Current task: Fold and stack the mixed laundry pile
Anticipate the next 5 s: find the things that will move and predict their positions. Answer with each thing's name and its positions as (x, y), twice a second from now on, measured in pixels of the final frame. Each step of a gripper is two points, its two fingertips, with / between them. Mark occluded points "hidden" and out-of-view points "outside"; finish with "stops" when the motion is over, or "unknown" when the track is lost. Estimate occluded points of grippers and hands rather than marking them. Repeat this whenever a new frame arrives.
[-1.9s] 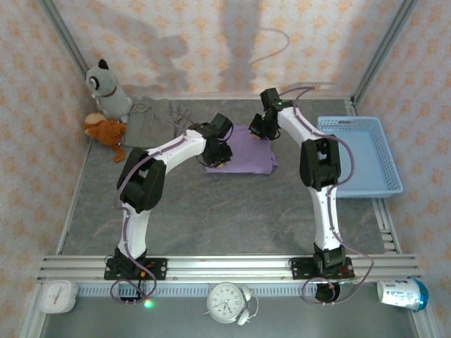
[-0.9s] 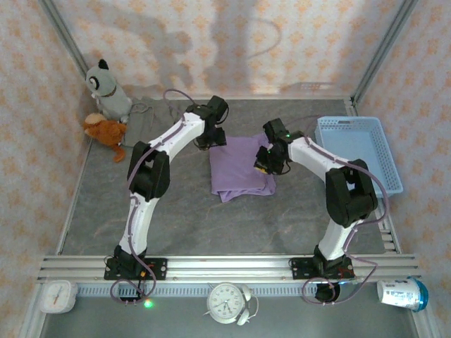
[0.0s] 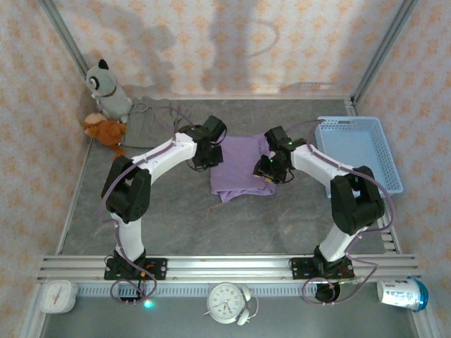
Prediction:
purple folded shirt: (242, 165) (242, 165) (246, 163) (250, 161) (244, 168) (244, 168) (244, 168) (245, 168) stops
robot's left gripper: (212, 164)/(212, 164) (219, 140)/(219, 140) (216, 148)/(216, 148) (218, 149)/(218, 149) (213, 141)/(224, 139) (215, 173)/(216, 173) (222, 182)/(222, 182) (222, 183)/(222, 183) (222, 183)/(222, 183) (223, 182)/(223, 182) (225, 175)/(233, 174)
robot's right gripper: (257, 175)/(266, 179) (261, 182)/(263, 183) (275, 174)/(275, 175) (279, 175)/(281, 176) (266, 189)/(266, 189) (266, 190)/(266, 190) (265, 173)/(273, 179) (262, 142)/(268, 145) (260, 146)/(260, 146) (282, 150)/(282, 150) (282, 151)/(291, 157)

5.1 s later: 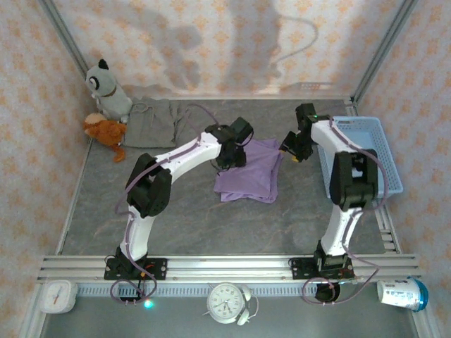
purple folded shirt: (248, 170) (248, 170) (248, 170) (250, 170) (254, 170) (254, 170) (254, 171) (253, 167) (261, 170) stops
robot's left gripper: (230, 165)/(238, 164) (223, 153)/(227, 153) (225, 154)/(229, 154) (225, 155)/(229, 154) (227, 156)/(231, 155) (223, 157)/(234, 155) (238, 203)/(239, 203) (229, 192)/(229, 192) (211, 161)/(217, 161) (219, 171)/(231, 166) (224, 180)/(236, 175)
robot's right gripper: (283, 152)/(292, 158) (264, 189)/(273, 193) (261, 189)/(271, 194) (272, 187)/(272, 187) (280, 193)/(283, 194) (277, 166)/(285, 169) (265, 155)/(266, 155) (268, 153)/(269, 154) (277, 172)/(285, 180) (273, 152)/(286, 161) (277, 155)/(291, 164)

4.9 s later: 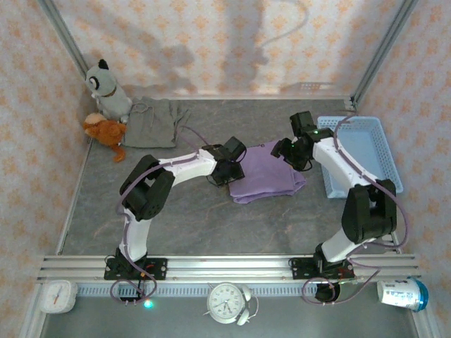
purple folded shirt: (262, 171) (263, 170) (259, 168) (213, 138) (197, 127) (180, 123) (163, 118) (160, 124) stops
robot's left gripper: (226, 181)/(239, 176) (230, 176)/(241, 172) (232, 163)/(232, 163) (202, 119)/(202, 119) (186, 106)/(186, 106) (166, 102)/(166, 102) (150, 97)/(150, 97) (108, 106)/(134, 106) (123, 144)/(149, 138) (130, 167)/(155, 163) (131, 165)/(156, 160)
robot's right gripper: (276, 156)/(289, 164) (279, 158)/(293, 166) (282, 158)/(297, 167) (281, 154)/(298, 165) (280, 156)/(300, 171) (274, 155)/(295, 169) (266, 152)/(286, 164) (269, 150)/(291, 160) (288, 169)/(313, 168) (298, 154)/(322, 157) (301, 150)/(325, 155)

